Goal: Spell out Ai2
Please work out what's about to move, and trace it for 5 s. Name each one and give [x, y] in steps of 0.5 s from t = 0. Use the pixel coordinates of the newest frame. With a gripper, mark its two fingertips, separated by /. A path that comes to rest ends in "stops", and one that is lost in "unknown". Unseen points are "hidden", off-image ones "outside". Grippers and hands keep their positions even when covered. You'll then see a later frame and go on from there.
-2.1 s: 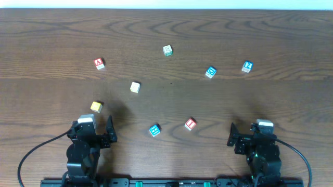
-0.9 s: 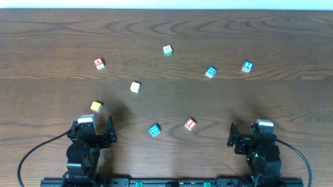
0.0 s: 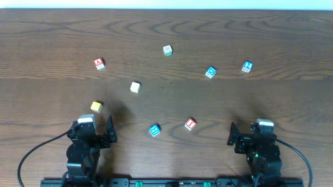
robot's right gripper: [233, 123]/[259, 126] [218, 125]/[242, 121] [207, 127]/[221, 122] [185, 131]/[197, 123] [170, 112]/[191, 113] [176, 106]/[200, 112] [170, 100]/[193, 108] [178, 108]/[200, 120] [181, 115]/[198, 128] [179, 116]/[193, 128] [182, 120]/[191, 128]

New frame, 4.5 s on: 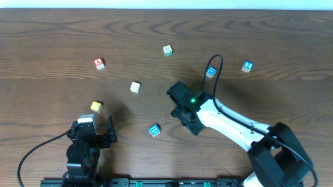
robot's right gripper: [179, 116]/[193, 128] [182, 120]/[191, 128] [185, 122]/[191, 127] [183, 118]/[188, 122] [169, 88]/[176, 89] [168, 79]/[174, 78] [170, 77]/[176, 77] [170, 81]/[176, 81] [169, 82]/[175, 82] [168, 82]/[177, 82] [164, 80]/[181, 81]

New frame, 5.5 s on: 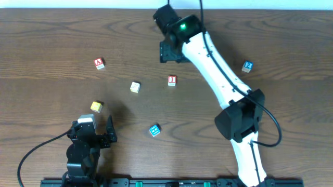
robot's right gripper: [168, 58]/[188, 58] [182, 51]/[206, 51] [204, 47]/[233, 49] [253, 33]/[280, 44] [241, 45]/[261, 55] [238, 55]/[258, 65] [240, 62]/[258, 71] [239, 63]/[255, 71] [238, 65]/[253, 72] [242, 67]/[250, 71] [243, 67]/[249, 70]

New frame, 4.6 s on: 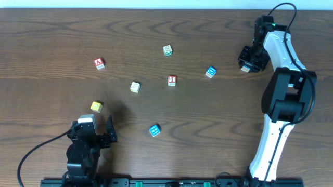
blue number 2 block: [247, 66] [247, 67] [247, 68] hidden hidden [185, 69] [183, 74] [182, 77] [182, 78] stops
robot's right gripper: [242, 67]/[249, 70] [243, 68]/[248, 70] [242, 67]/[247, 70] [225, 47]/[232, 49] [196, 58]/[203, 58] [181, 74]/[187, 74] [180, 77]/[186, 77] [179, 80]/[185, 80] [179, 81]/[186, 81] [179, 85]/[188, 85] [176, 82]/[188, 82]

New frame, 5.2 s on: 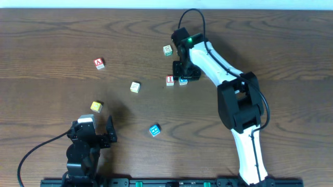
robot's right gripper: [177, 80]/[189, 80] [180, 72]/[193, 72] [190, 64]/[190, 64] [194, 72]/[194, 72] [192, 75]/[192, 75] [191, 80]/[191, 80] [189, 81]/[189, 81] [184, 81]/[184, 81] [192, 79]/[192, 79] [227, 40]/[227, 40] [265, 81]/[265, 81]

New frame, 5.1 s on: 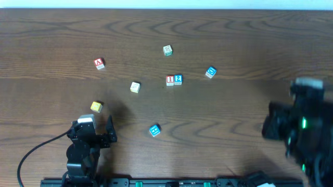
robot's left gripper: [84, 118]/[110, 116] [84, 118]/[110, 116] [84, 118]/[110, 116] [90, 117]/[114, 114] [79, 107]/[105, 100] [77, 64]/[103, 57] [75, 56]/[97, 47] [84, 54]/[105, 45] [89, 65]/[109, 56] [89, 62]/[109, 53] [89, 63]/[108, 53]
robot's right gripper: [269, 98]/[270, 98] [232, 119]/[260, 128] stops

